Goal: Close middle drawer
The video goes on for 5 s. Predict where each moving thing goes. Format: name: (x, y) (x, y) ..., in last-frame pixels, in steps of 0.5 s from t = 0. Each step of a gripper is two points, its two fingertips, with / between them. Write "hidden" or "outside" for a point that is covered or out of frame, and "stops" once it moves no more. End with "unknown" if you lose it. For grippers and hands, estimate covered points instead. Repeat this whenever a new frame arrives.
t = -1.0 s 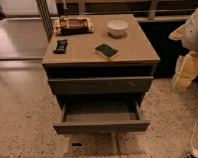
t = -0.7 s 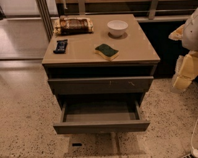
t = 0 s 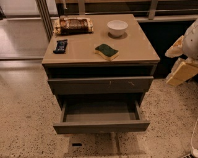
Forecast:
robot gripper: (166, 55)/(167, 83) (154, 80)/(155, 89) (152, 88)/(152, 93) (151, 89)/(151, 94) (145, 100)/(146, 104) (138, 110)/(138, 114) (131, 116)/(131, 118) (131, 124)/(132, 127) (130, 132)/(130, 135) (128, 135)/(128, 138) (127, 135)/(127, 138)

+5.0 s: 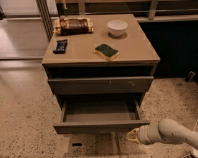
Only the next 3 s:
gray drawer: (101, 114) (101, 114) (101, 113) (101, 109) (101, 105) (101, 102) (101, 99)
robot gripper: (127, 135)/(127, 138) (125, 131)/(125, 134) (122, 126)/(122, 129) (120, 121)/(121, 124) (121, 115)/(121, 117) (121, 109)/(121, 112) (120, 106)/(120, 109)

